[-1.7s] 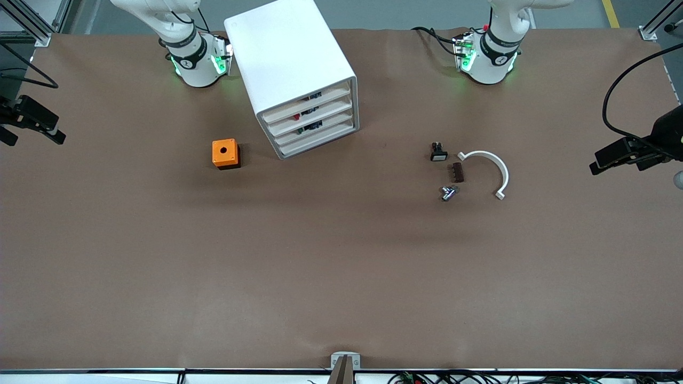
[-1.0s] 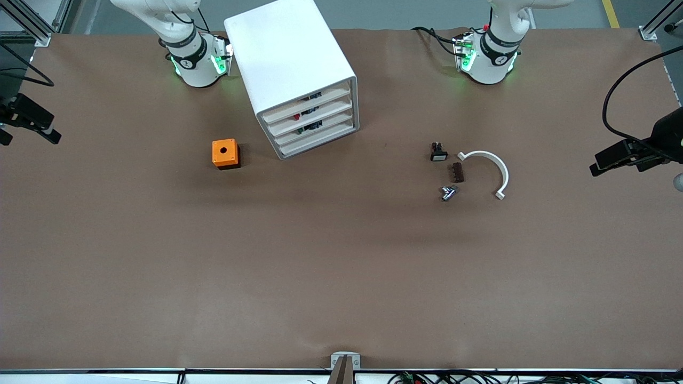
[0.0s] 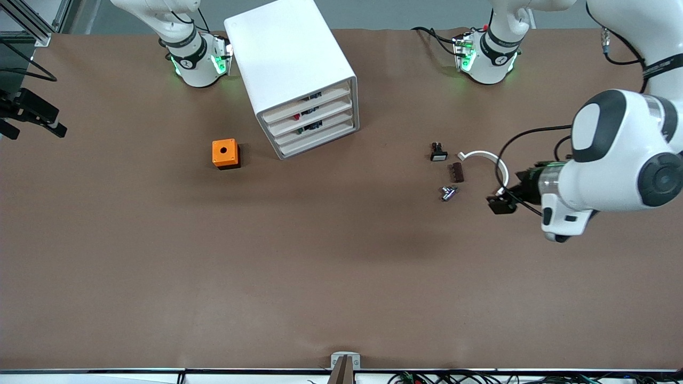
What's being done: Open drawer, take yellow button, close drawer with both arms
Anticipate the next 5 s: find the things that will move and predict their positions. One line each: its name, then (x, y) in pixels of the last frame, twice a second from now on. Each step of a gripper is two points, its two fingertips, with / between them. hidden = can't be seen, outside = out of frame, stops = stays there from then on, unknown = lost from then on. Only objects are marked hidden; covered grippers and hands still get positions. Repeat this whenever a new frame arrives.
white top drawer: (291, 66) (291, 66) (291, 66) (291, 66) (291, 66) (291, 66) (291, 66) (295, 75) (301, 90) (308, 107) (310, 109)
yellow button with black and blue body: (307, 94) (307, 94) (307, 94) (307, 94) (307, 94) (307, 94) (307, 94) (310, 102) (316, 115) (323, 132) (326, 134)
robot's left gripper: (487, 199)/(513, 175) (424, 185)/(438, 153) (385, 168)/(392, 140) (357, 141)/(361, 116) (340, 117)/(343, 98) (337, 96)/(339, 81) (335, 83)/(336, 80) (336, 86)/(336, 83) (346, 108)/(346, 106) (355, 125)/(355, 122) (355, 133)/(357, 120)
robot's right gripper: (21, 136)/(64, 135) (26, 134)/(68, 132) (50, 123)/(87, 130) (89, 108)/(120, 127) (116, 102)/(142, 127) (129, 100)/(156, 125) (146, 102)/(171, 129) (184, 111)/(206, 140) (226, 121)/(245, 150) (258, 118)/(276, 146) (292, 119)/(308, 147)

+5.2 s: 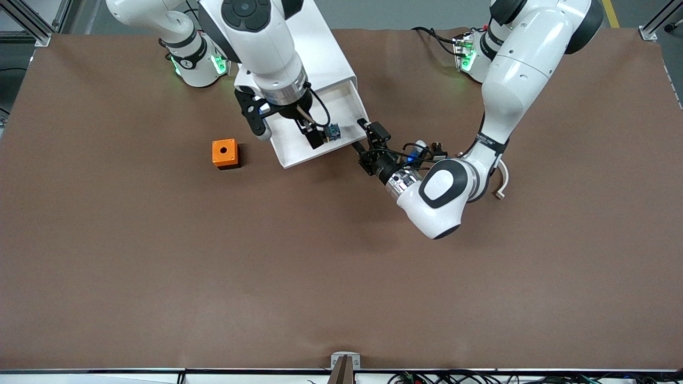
white top drawer: (311, 110) (311, 110) (311, 110) (311, 110) (311, 110) (311, 110) (311, 110) (311, 110) (310, 108) (303, 93) (297, 79)
yellow button with black and blue body: (326, 134) (326, 134) (325, 134) (325, 134) (309, 141) (274, 155) (230, 178) (179, 208) (132, 235) (112, 242) (110, 239)
robot's left gripper: (354, 141)/(359, 121) (372, 173)/(384, 145) (389, 206)/(402, 176) (391, 226)/(405, 197) (391, 232)/(410, 205) (385, 228)/(408, 204) (361, 213)/(386, 192) (333, 188)/(361, 171) (314, 167)/(343, 153) (304, 152)/(332, 139) (294, 135)/(321, 120)
robot's right gripper: (301, 117)/(316, 145) (314, 111)/(330, 138) (323, 114)/(338, 139) (326, 121)/(337, 138) (321, 124)/(329, 135) (286, 134)/(298, 143) (218, 173)/(233, 179) (154, 205)/(169, 207) (130, 228)/(144, 228) (109, 236)/(122, 235) (107, 232)/(119, 231)

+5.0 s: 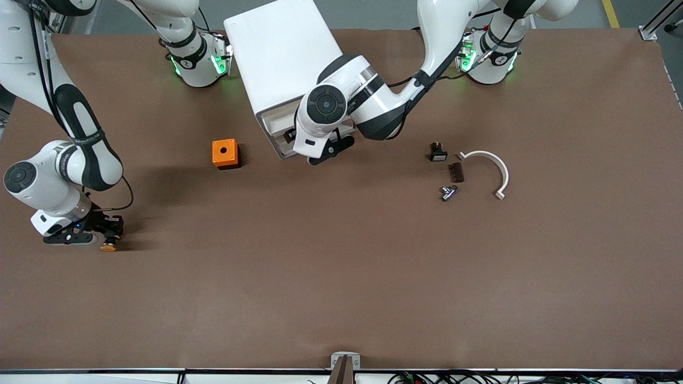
white top drawer: (297, 79) (293, 70) stops
robot's left gripper: (294, 135)/(321, 120) (291, 126)/(317, 110) (291, 127)/(316, 111) (320, 166)/(345, 146) (403, 190)/(431, 167) (497, 178)/(531, 161) (561, 170)/(602, 163) (595, 174)/(638, 173) (604, 183)/(648, 183) (610, 176)/(656, 176) (605, 174)/(650, 172)
robot's right gripper: (107, 232)/(119, 231) (97, 234)/(125, 233) (93, 233)/(124, 230) (93, 205)/(126, 207) (78, 171)/(113, 173) (41, 152)/(81, 155) (39, 156)/(81, 159) (31, 161)/(75, 164) stops

